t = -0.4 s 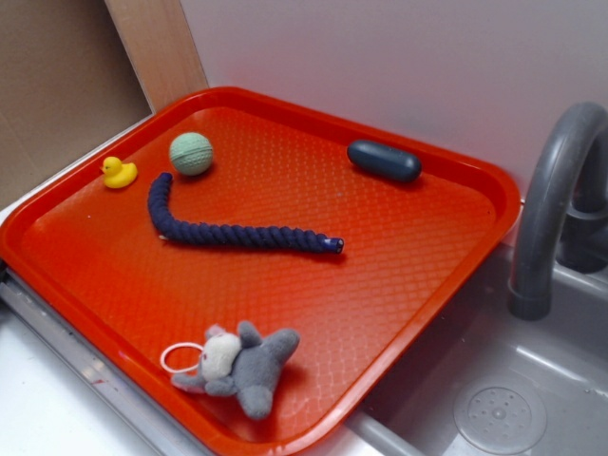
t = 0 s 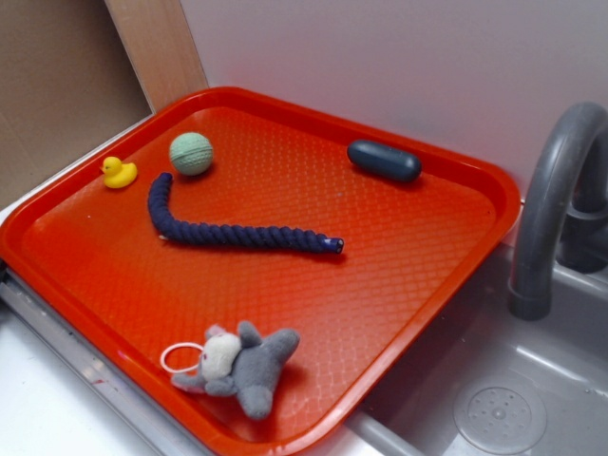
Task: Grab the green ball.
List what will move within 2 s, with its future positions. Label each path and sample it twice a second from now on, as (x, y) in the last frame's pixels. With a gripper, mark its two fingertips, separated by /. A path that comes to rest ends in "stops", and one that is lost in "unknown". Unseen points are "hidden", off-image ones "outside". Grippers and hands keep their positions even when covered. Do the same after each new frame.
robot's right gripper: outside outside/(2, 22) (119, 62)/(158, 72) (180, 129)/(214, 147) (171, 159)/(206, 175)

